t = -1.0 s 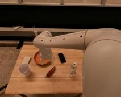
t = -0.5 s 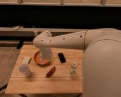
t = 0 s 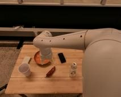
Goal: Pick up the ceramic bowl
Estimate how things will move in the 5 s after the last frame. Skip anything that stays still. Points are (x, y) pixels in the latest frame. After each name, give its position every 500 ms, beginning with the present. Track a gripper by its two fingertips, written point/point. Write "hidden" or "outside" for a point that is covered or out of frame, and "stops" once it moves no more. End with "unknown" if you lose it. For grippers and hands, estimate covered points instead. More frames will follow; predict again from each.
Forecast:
robot's right gripper: (42, 64)/(54, 63) (42, 64)/(54, 63) (42, 64)/(54, 63) (42, 64)/(54, 63) (45, 59)/(55, 58) (46, 58)/(56, 57) (46, 59)/(55, 58) (48, 59)/(52, 59) (50, 58)/(51, 58) (50, 55)/(51, 55) (51, 53)/(52, 53)

